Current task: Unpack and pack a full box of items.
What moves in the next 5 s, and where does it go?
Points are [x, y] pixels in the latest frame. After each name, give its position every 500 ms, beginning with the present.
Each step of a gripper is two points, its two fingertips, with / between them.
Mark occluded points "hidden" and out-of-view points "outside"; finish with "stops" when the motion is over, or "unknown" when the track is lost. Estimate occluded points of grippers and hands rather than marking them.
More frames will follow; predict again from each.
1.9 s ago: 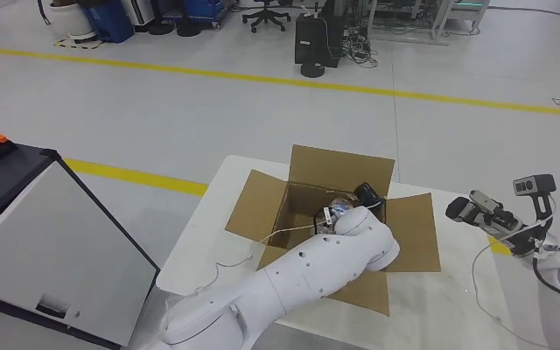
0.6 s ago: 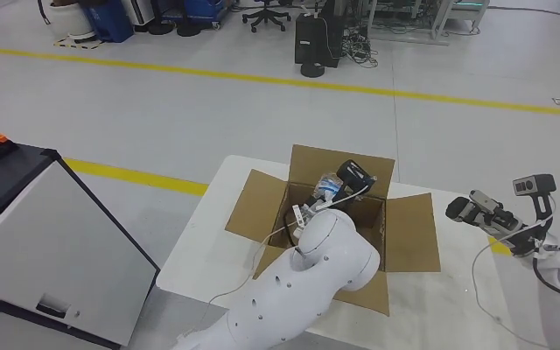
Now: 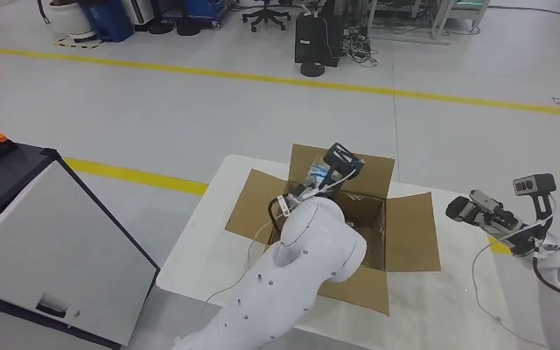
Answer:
clear plastic water bottle: [315, 177] [278, 151] [273, 151] [273, 151] [236, 158] [219, 179] hidden hidden hidden hidden [222, 234]
left gripper: [304, 181]/[323, 188] [267, 157]/[286, 164] [262, 157]/[282, 164] [262, 157]/[282, 164] [224, 164]/[244, 171] [207, 185]/[227, 190] [202, 195]/[222, 199] [198, 210]/[218, 214] [196, 222]/[215, 224] [200, 227]/[218, 227] [208, 232]/[225, 227]

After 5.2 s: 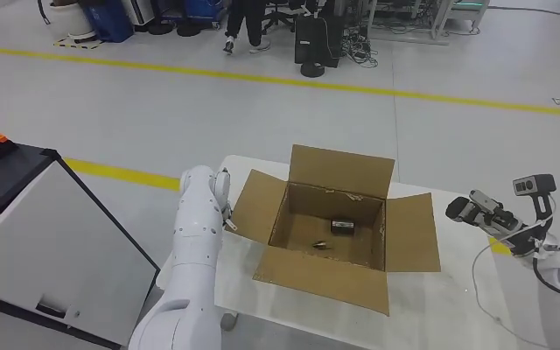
left gripper: [212, 234]/[228, 227] [212, 231]/[233, 218] [191, 214]/[208, 204] [194, 189]/[204, 184] [255, 187]/[258, 184] [259, 188]/[262, 184] [280, 197]/[284, 193] [326, 219]/[330, 216] [332, 224]/[335, 221] [338, 229]/[342, 227] [341, 237]/[345, 234]

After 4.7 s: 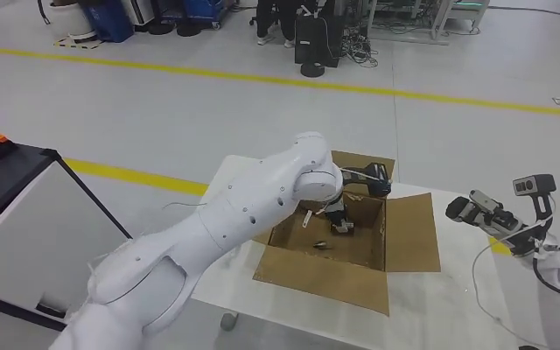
open cardboard box: [331, 227] [331, 227] [331, 227] [331, 227] [331, 227] [330, 228] [330, 231] [332, 239] [333, 243] stops
small tapered metal part: [321, 245] [321, 245] [321, 245] [321, 245] [321, 245] hidden hidden [318, 257] stops
left gripper: [343, 233]/[347, 230] [339, 240]/[344, 237] [337, 242]/[341, 240] [338, 246]/[342, 243] [339, 250]/[343, 247] [335, 257]/[340, 255] [332, 269]/[337, 266] [345, 279]/[351, 276] [345, 273]/[350, 270] [345, 270]/[349, 266] [345, 269]/[349, 265]

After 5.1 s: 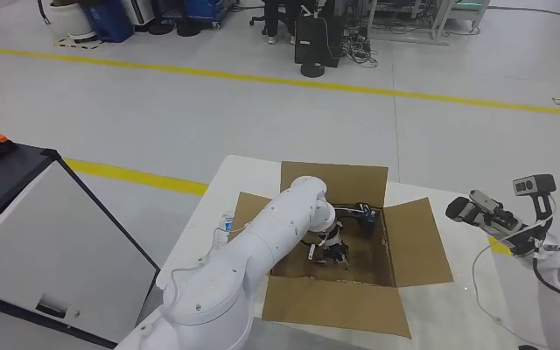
left gripper: [345, 269]/[349, 265] [345, 269]/[349, 265] [344, 270]/[348, 266] [338, 269]/[343, 264] [335, 269]/[341, 265] [334, 268]/[341, 264] [336, 267]/[342, 263] [338, 268]/[344, 264] [342, 278]/[348, 275] [350, 290]/[357, 288] [348, 293]/[355, 290]

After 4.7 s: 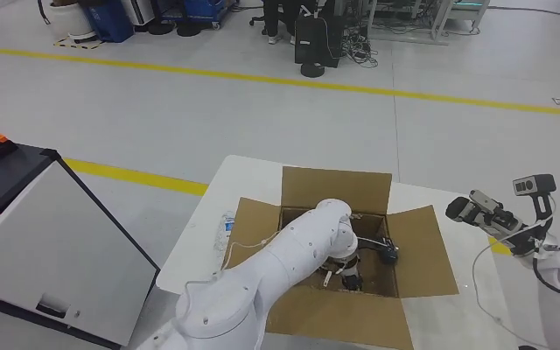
left gripper: [353, 295]/[361, 292] [344, 292]/[351, 289] [337, 290]/[343, 286] [336, 290]/[342, 286] [332, 286]/[340, 283] [328, 280]/[337, 277] [327, 277]/[335, 274] [331, 272]/[340, 269] [337, 265]/[346, 264] [341, 268]/[351, 266] [348, 263]/[359, 261]

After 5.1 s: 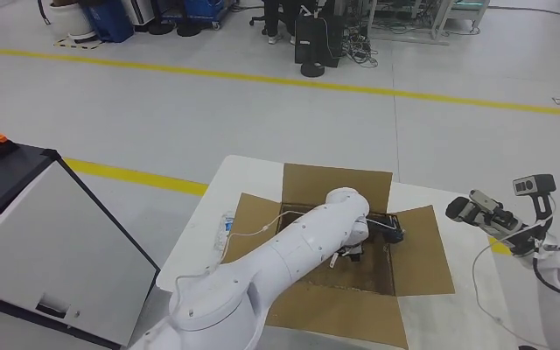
small tapered metal part: hidden hidden hidden hidden hidden hidden hidden hidden hidden [262, 211] [234, 197]
left gripper: [350, 262]/[361, 260] [348, 264]/[360, 261] [345, 264]/[357, 262] [335, 260]/[349, 261] [326, 256]/[340, 261] [320, 255]/[332, 262] [321, 250]/[332, 258] [316, 227]/[326, 235] [279, 213]/[289, 222] [256, 205]/[267, 214] [228, 191]/[240, 200]

